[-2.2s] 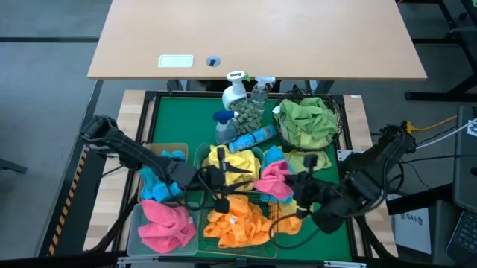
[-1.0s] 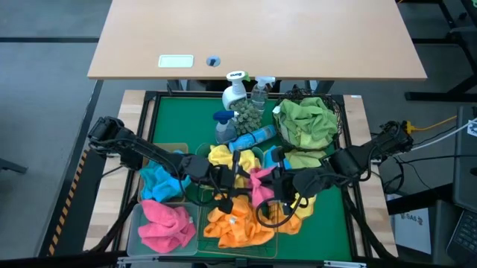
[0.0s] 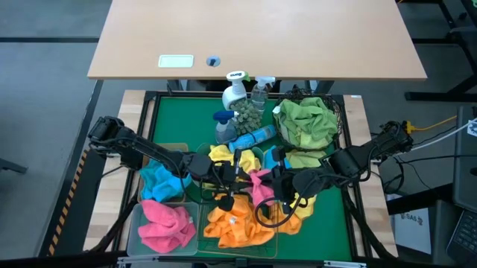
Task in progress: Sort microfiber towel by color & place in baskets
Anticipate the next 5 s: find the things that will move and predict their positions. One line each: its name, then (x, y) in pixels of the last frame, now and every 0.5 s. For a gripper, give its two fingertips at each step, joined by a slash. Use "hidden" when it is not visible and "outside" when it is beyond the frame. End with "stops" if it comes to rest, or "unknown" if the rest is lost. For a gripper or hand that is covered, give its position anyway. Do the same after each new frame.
pink towel: (261, 188) (260, 190) (224, 212) (179, 238) (165, 239) (166, 232) (165, 231) stops
robot's left gripper: (261, 184)/(261, 185) (258, 186)/(258, 187) (239, 196)/(239, 196) (185, 229)/(185, 229) (162, 225)/(162, 225) (158, 226)/(159, 229) (149, 227)/(152, 233) (150, 231)/(152, 237) (181, 219)/(182, 224) (200, 197)/(201, 202) (207, 182)/(209, 187)
robot's right gripper: (257, 180)/(256, 178) (260, 181)/(259, 169) (269, 180)/(269, 167) (276, 187)/(274, 175) (278, 193)/(275, 181) (278, 193)/(275, 181) (281, 194)/(278, 183) (291, 193)/(290, 182) (294, 191)/(294, 180) (289, 189)/(289, 179) (288, 184)/(288, 183)

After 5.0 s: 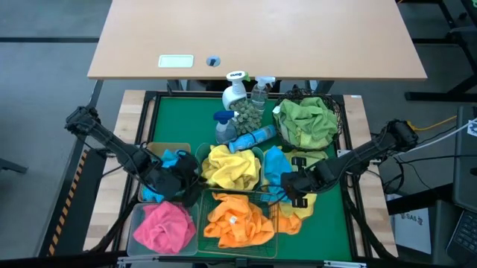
blue towel: (279, 175) (277, 176) (264, 188) (260, 185) (255, 183) (227, 183) (176, 191) (171, 183) (170, 177) (166, 178) (164, 178)
robot's left gripper: (207, 182)/(209, 187) (230, 174)/(231, 181) (252, 172)/(252, 183) (261, 175)/(260, 187) (260, 178)/(260, 179) (229, 171)/(229, 171) (179, 187)/(179, 187) (171, 167)/(171, 168) (167, 157)/(167, 157) (158, 157)/(159, 158) (154, 157)/(159, 161)
robot's right gripper: (288, 184)/(288, 183) (283, 178)/(283, 178) (265, 178)/(265, 178) (254, 179)/(254, 178) (254, 180)/(254, 177) (265, 174)/(264, 159) (275, 180)/(273, 167) stops

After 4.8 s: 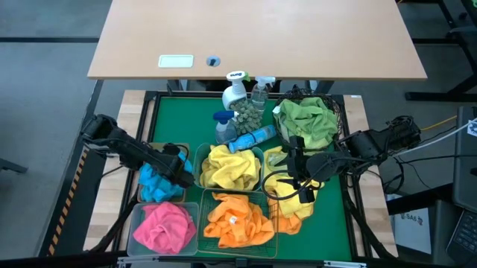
green towel: (298, 162) (298, 162) (298, 162) (298, 162) (298, 162) (297, 162) (295, 162) (293, 162) (289, 157) (291, 134) (308, 111)
robot's left gripper: (154, 157)/(158, 160) (164, 158)/(168, 163) (163, 159)/(168, 164) (161, 154)/(167, 157) (194, 159)/(198, 163) (199, 159)/(202, 164) stops
robot's right gripper: (277, 180)/(275, 166) (277, 180)/(275, 166) (280, 179)/(279, 166) (290, 180)/(289, 169) (297, 178)/(297, 167) (304, 171)/(307, 162) (306, 174)/(307, 170) (304, 173)/(305, 172) (303, 157)/(303, 157) (302, 127)/(302, 126) (332, 97)/(332, 96)

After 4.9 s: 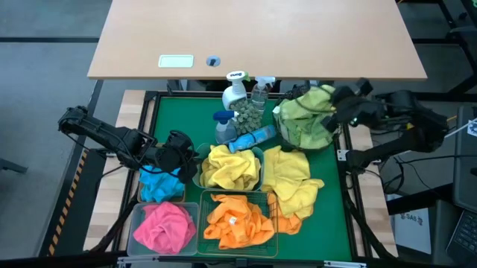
green towel: (309, 110) (306, 116) (304, 121) stops
robot's right gripper: (326, 99)/(327, 99) (331, 105)/(332, 104) (312, 119)/(313, 118) (311, 120)/(312, 119) (311, 117)/(317, 111) (313, 113)/(320, 106) (293, 154)/(295, 144) (293, 187)/(292, 175) (288, 189)/(289, 178) (288, 187)/(289, 179) (287, 184)/(287, 183)

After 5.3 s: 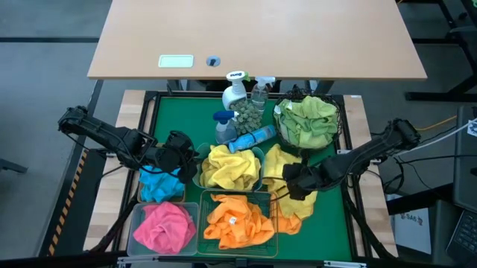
yellow towel: (282, 168) (263, 163) (239, 168) (243, 165) stops
robot's right gripper: (288, 173)/(288, 172) (271, 159)/(271, 158) (255, 154)/(255, 153) (252, 162)/(252, 162) (248, 177)/(248, 176) (246, 179)/(245, 170) (270, 181)/(269, 168) (299, 205)/(295, 190) (307, 192)/(306, 180) (307, 186)/(306, 175) (307, 185)/(307, 183)

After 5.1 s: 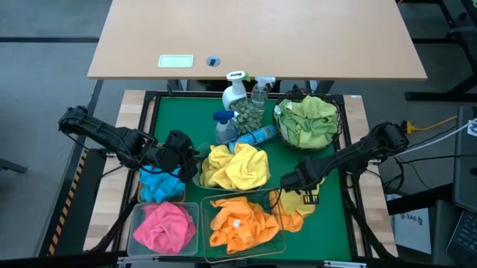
yellow towel: (296, 197) (282, 181) (268, 166) (257, 173) (248, 169) (240, 168) (237, 171) (237, 173) (236, 174) (238, 172) (238, 170)
robot's left gripper: (200, 154)/(203, 159) (200, 154)/(203, 159) (217, 155)/(219, 162) (243, 165)/(244, 174) (243, 163)/(244, 172) (226, 152)/(228, 161) (212, 158)/(214, 166) (209, 166)/(210, 174) (210, 174)/(210, 181) (220, 181)/(220, 188) (226, 170)/(227, 177)
robot's right gripper: (307, 184)/(307, 183) (303, 178)/(303, 178) (283, 160)/(283, 160) (263, 164)/(263, 164) (241, 158)/(241, 158) (230, 151)/(230, 150) (227, 165)/(227, 165) (228, 168)/(228, 168) (228, 168)/(228, 160) (237, 160)/(236, 152) (256, 162)/(256, 153)

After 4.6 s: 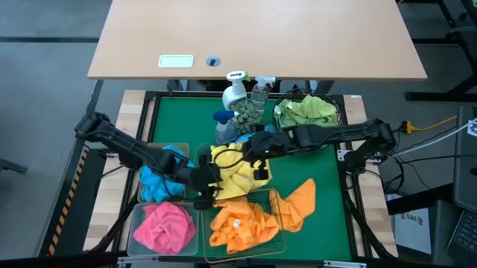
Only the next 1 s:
robot's left gripper: (222, 182)/(222, 189) (226, 169)/(227, 176) (223, 168)/(224, 175)
robot's right gripper: (241, 159)/(241, 150) (259, 167)/(258, 158) (277, 186)/(275, 177)

